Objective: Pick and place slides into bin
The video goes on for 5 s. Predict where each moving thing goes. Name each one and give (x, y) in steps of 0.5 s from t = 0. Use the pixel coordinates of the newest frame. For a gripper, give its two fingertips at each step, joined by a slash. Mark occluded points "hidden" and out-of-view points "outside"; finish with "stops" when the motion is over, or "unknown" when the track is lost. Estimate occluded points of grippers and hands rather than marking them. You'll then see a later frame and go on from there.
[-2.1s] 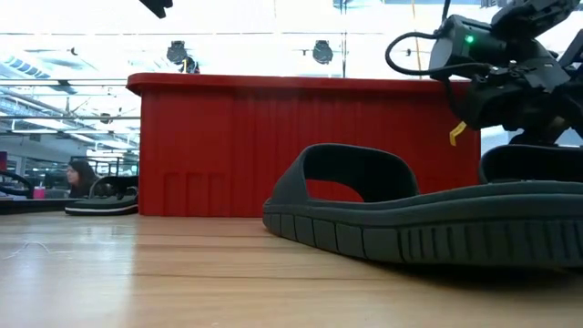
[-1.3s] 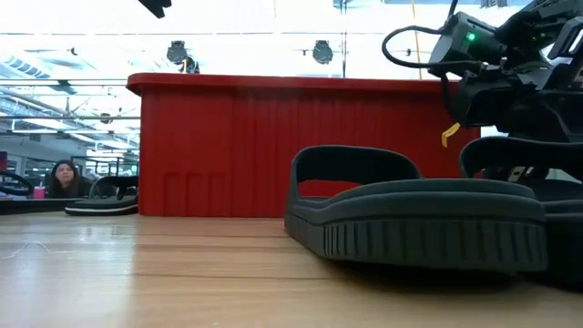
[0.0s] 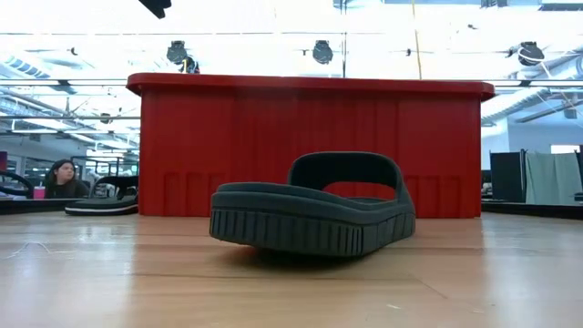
black slide sandal: hidden hidden (310, 53) (291, 70) (279, 78) (268, 81) (258, 82) (253, 74) (247, 65) (243, 62) (240, 60)
robot's left gripper: (165, 19)/(170, 11) (169, 25)/(176, 18) (162, 14)/(170, 5) outside (159, 9)/(168, 1) (199, 16)/(201, 12) (221, 45)/(221, 49) (231, 46)/(231, 51) (238, 41)/(238, 47) (235, 39)/(237, 45) (238, 42)/(238, 43)
robot's right gripper: outside outside (345, 21)/(345, 21) (317, 56)/(317, 56) (295, 86)/(295, 86) (286, 91)/(286, 91) (281, 80)/(281, 80) (283, 61)/(283, 61) (282, 60)/(282, 60) (281, 58)/(281, 58) (279, 51)/(279, 51)

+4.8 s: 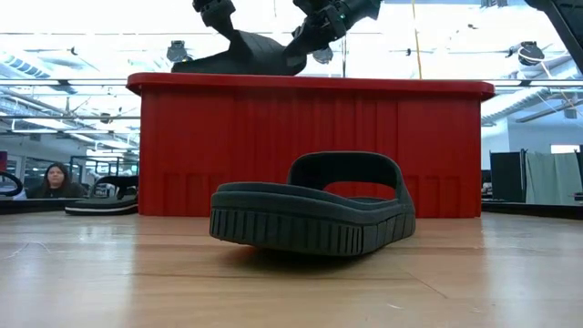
black slide sandal: (240, 60) (240, 60) (240, 60) (240, 60) (240, 60) (234, 62) (228, 66) (224, 77) (219, 89) hidden hidden
robot's left gripper: (237, 41)/(237, 43) (238, 43)/(238, 43) (238, 43)/(238, 43) (238, 43)/(238, 43) (238, 44)/(238, 44) (237, 47)/(237, 47) (230, 54)/(230, 54) (222, 61)/(222, 61) (226, 83)/(226, 83) (205, 92)/(205, 92) (208, 124)/(209, 124)
robot's right gripper: (279, 51)/(279, 51) (279, 51)/(279, 51) (279, 51)/(279, 51) (279, 51)/(279, 51) (280, 50)/(277, 52) (284, 57)/(282, 58) (298, 43)/(298, 42) (310, 40)/(310, 38) (312, 42)/(312, 40) stops

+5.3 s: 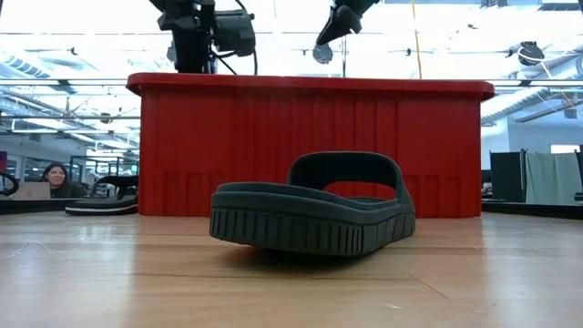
red plastic bin: (311, 146) (311, 146) (311, 146) (311, 146) (307, 146) (301, 146) (297, 146) stops
robot's left gripper: (203, 128)/(203, 128) (203, 129)/(203, 129) (203, 131)/(203, 131) (218, 120)/(219, 120) (227, 139)/(228, 139) (209, 133)/(209, 133) (208, 139)/(208, 139) (206, 139)/(212, 140) (204, 141)/(214, 142) (204, 138)/(214, 139) (252, 107)/(260, 104)

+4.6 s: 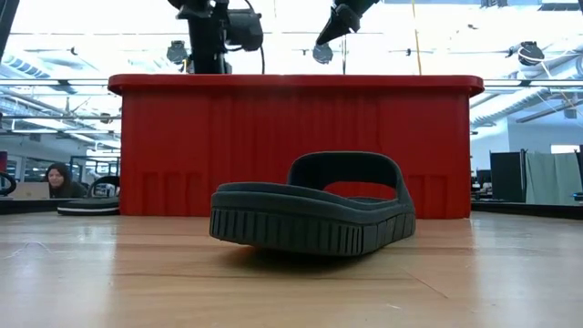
robot's left gripper: (209, 130)/(219, 131) (257, 111)/(265, 109) (261, 152)/(270, 152) (243, 148)/(251, 149) (239, 138)/(246, 139) (227, 90)/(235, 91) (195, 72)/(202, 73) (185, 55)/(191, 54) (180, 37)/(185, 36) (176, 16)/(182, 11) outside
robot's right gripper: (316, 41)/(317, 39) (316, 41)/(317, 39) (316, 41)/(317, 39) (316, 41)/(317, 39) (316, 41)/(317, 39) (323, 35)/(323, 33) (342, 40)/(341, 40) (351, 29)/(347, 31) (395, 9)/(386, 18) (483, 9)/(459, 29) (494, 90)/(467, 108)

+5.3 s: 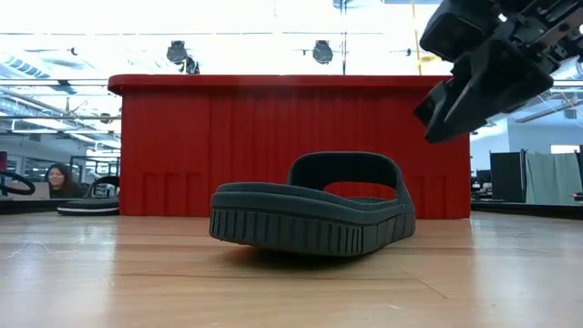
black slide sandal: (314, 210) (314, 210) (314, 210) (314, 210) (314, 210) (314, 210) (311, 210) (271, 212) (268, 212) (263, 213) (261, 213)
robot's right gripper: (452, 120)/(434, 133) (445, 118)/(428, 131) (407, 156)/(395, 164) (412, 164)/(400, 174) (407, 175)/(396, 185) (413, 176)/(401, 186) (412, 181)/(400, 190) (401, 173)/(386, 186) (383, 174)/(377, 182) (380, 178)/(380, 178) (377, 172)/(377, 172)

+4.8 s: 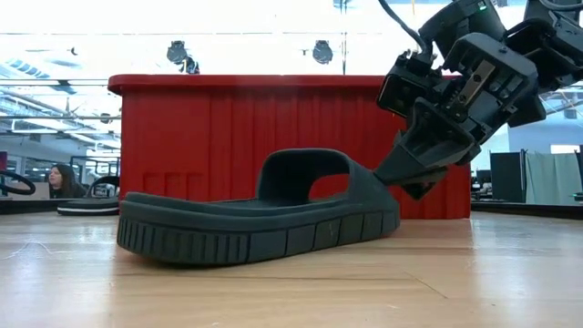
black slide sandal: (261, 213) (261, 212) (261, 212) (263, 211) (266, 207) (273, 200) (273, 186) (255, 147) (247, 77) (278, 13) (270, 10)
robot's left gripper: outside (217, 24)/(212, 22) (248, 90)/(240, 93) (281, 149)/(271, 157) (290, 157)/(283, 166) (302, 155)/(298, 162) (300, 164)/(300, 164) (292, 146)/(292, 146) (266, 110)/(266, 110) outside outside
robot's right gripper: (378, 173)/(378, 173) (381, 171)/(381, 171) (381, 170)/(381, 170) (381, 170)/(381, 170) (381, 170)/(381, 170) (381, 170)/(381, 170) (386, 167)/(383, 172) (413, 110)/(393, 142) outside/(395, 23) outside outside

